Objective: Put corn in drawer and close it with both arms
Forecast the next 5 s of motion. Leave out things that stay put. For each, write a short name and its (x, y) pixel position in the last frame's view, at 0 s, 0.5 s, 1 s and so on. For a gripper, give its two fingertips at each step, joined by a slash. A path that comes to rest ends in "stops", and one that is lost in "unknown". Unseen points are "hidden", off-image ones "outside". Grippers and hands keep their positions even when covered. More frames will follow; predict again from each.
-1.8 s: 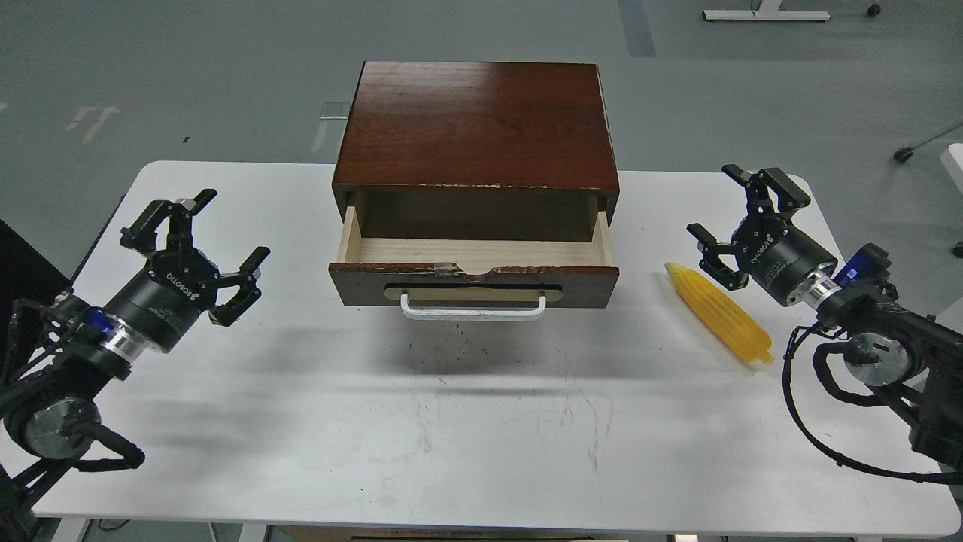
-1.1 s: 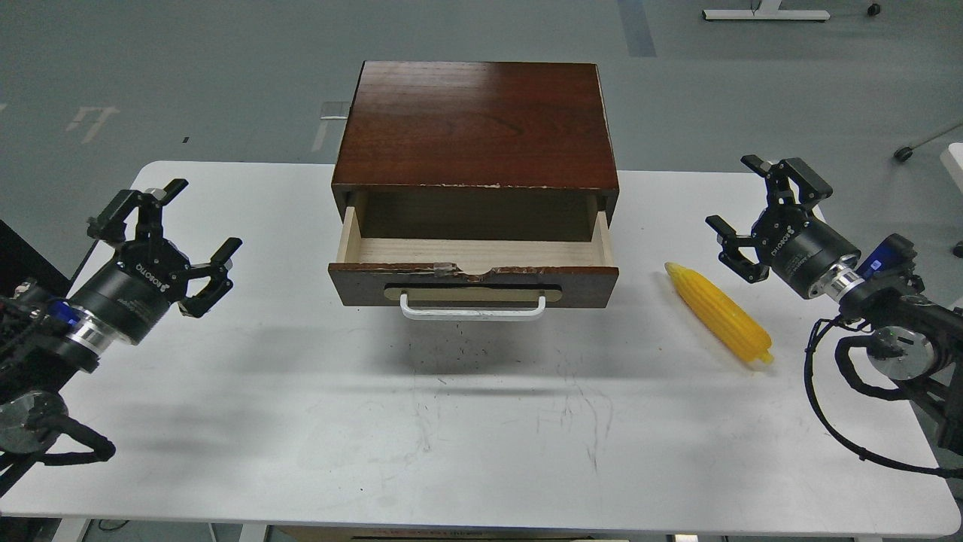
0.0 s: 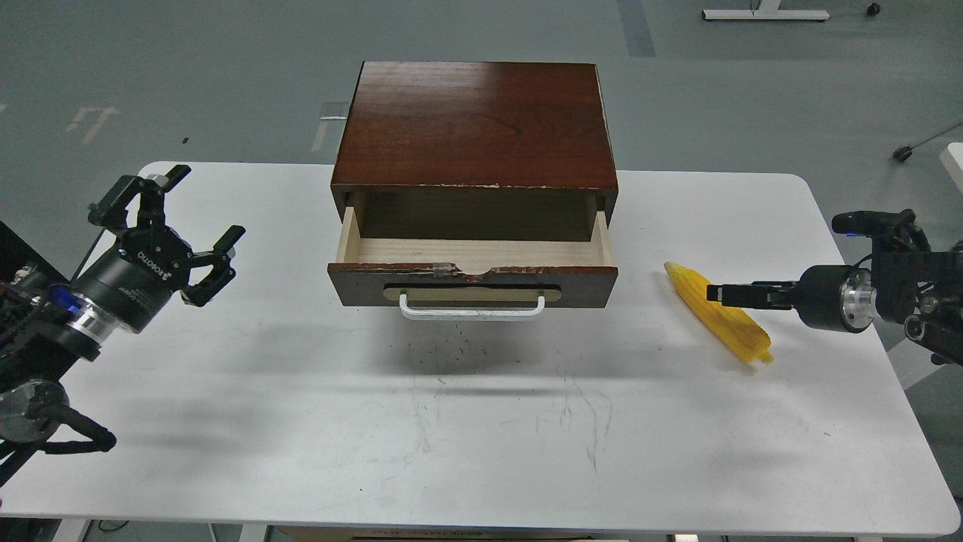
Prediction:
yellow corn cob: (719, 313) (682, 230) (646, 147) (577, 110) (463, 192) (478, 207) (493, 222) (494, 238) (487, 247) (481, 256) (480, 257)
robot's left gripper: (183, 165)/(236, 221) (185, 167)/(238, 222) (185, 166)/(238, 221) (178, 162)/(232, 217) (172, 159)/(226, 215) (170, 161)/(224, 217) (171, 162)/(225, 218) (175, 164)/(228, 220) (194, 176)/(242, 232) (180, 162)/(226, 219) (272, 59)/(288, 114)
robot's right gripper: (714, 293)/(758, 295) (713, 321)/(724, 321) (715, 256)/(717, 256) (573, 109)/(575, 108) (494, 203)/(496, 199) (501, 242)/(514, 207) (491, 232)/(516, 178) (561, 66)/(603, 75) (734, 85)/(716, 143) (757, 122)/(717, 180) (756, 141)/(717, 198)

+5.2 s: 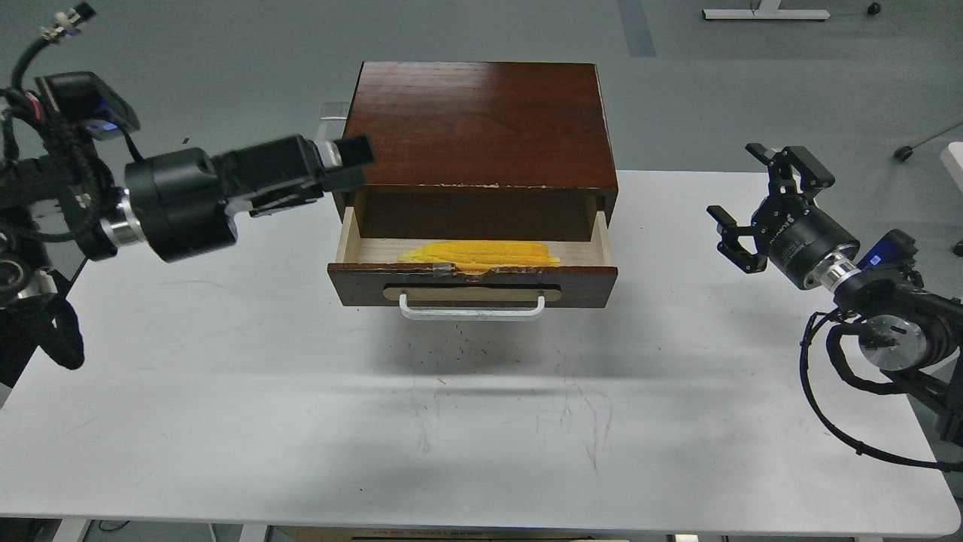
wooden drawer with white handle: (474, 254) (474, 254) (474, 254) (474, 254) (474, 254) (474, 254) (474, 253) (470, 245) (471, 228) (472, 210) (472, 208)
robot's left gripper: (388, 173)/(378, 186) (510, 364)/(509, 362) (495, 375)/(495, 375) (468, 341)/(468, 341) (460, 332)/(460, 332) (460, 331)/(460, 331) (462, 333)/(462, 333) (449, 316)/(449, 316) (448, 282)/(448, 282) (438, 255)/(438, 255) (436, 239)/(436, 239)
robot's right gripper: (757, 151)/(719, 207) (756, 158)/(719, 214) (753, 167)/(718, 223) (753, 171)/(718, 226) (750, 177)/(716, 232) (749, 178)/(716, 233) (749, 179)/(716, 234) (749, 181)/(715, 236) (750, 188)/(716, 243) (759, 190)/(725, 244) (762, 192)/(728, 247)

